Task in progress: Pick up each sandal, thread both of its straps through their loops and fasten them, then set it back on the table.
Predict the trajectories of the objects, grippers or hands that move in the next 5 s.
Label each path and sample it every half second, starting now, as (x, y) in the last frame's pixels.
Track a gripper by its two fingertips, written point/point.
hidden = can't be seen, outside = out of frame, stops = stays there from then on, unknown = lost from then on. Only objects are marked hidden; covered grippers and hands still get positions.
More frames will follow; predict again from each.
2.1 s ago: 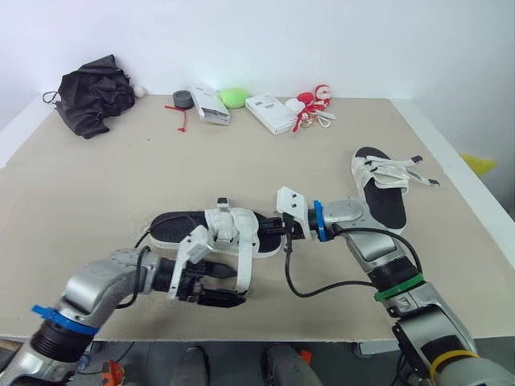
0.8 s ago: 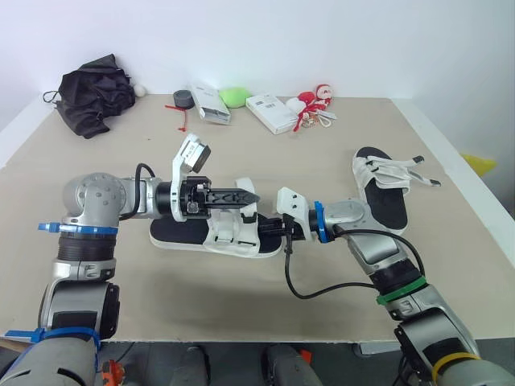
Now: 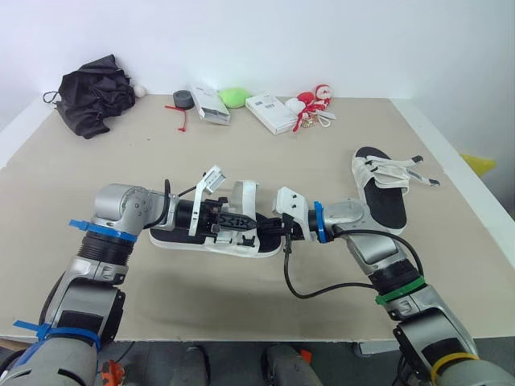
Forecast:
left gripper: (257, 224)/(254, 223) (257, 224)/(253, 223) (256, 227)/(253, 226) (257, 234)/(254, 231) (250, 241)/(245, 228) (226, 255)/(223, 236) (228, 266)/(223, 248) (249, 269)/(240, 253) (253, 260)/(246, 250) (253, 258)/(249, 253) (239, 280)/(237, 277)

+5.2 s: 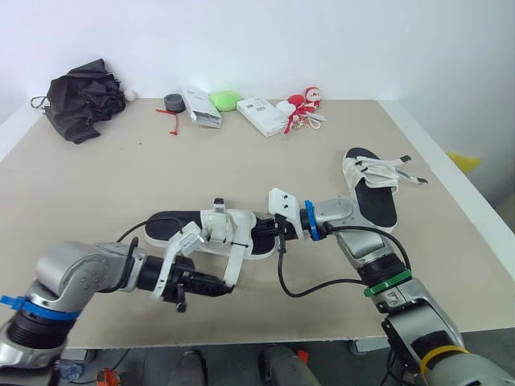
white sandal with black insole: (211, 232) (211, 232) (211, 232) (211, 232) (211, 232) (217, 231) (224, 229) (232, 223) (236, 221) (249, 214) (215, 190)
left gripper: (233, 289)/(232, 286) (238, 248)/(235, 245) (242, 206)/(239, 203) (240, 190)/(231, 195) (223, 180)/(213, 187) (193, 213)/(187, 217) (209, 263)/(205, 239) (233, 259)/(229, 233) (238, 248)/(230, 222) (259, 232)/(249, 215) (228, 195)/(222, 191)
right gripper: (237, 232)/(237, 228) (237, 232)/(237, 228) (237, 232)/(237, 228) (237, 232)/(237, 228) (239, 231)/(239, 227) (254, 226)/(255, 222) (289, 221)/(290, 217) (285, 260)/(286, 257) (288, 259)/(290, 256) (293, 252)/(295, 248) (298, 218)/(300, 215)

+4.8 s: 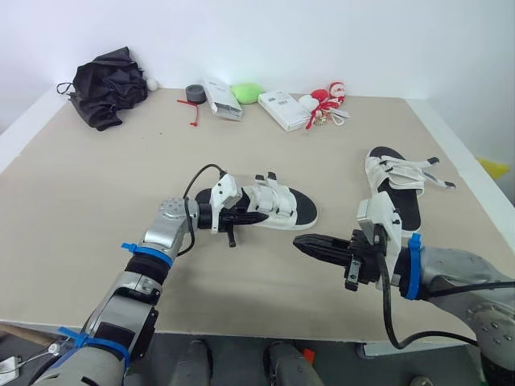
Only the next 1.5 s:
white sandal with black insole: (257, 206) (151, 166) (148, 167) (146, 167)
left gripper: (269, 216)/(264, 212) (167, 162)/(160, 159) (161, 167)/(148, 161) (158, 170)/(140, 162)
right gripper: (292, 243)/(295, 240) (306, 181)/(308, 178) (293, 187)/(296, 183) (286, 191)/(288, 187)

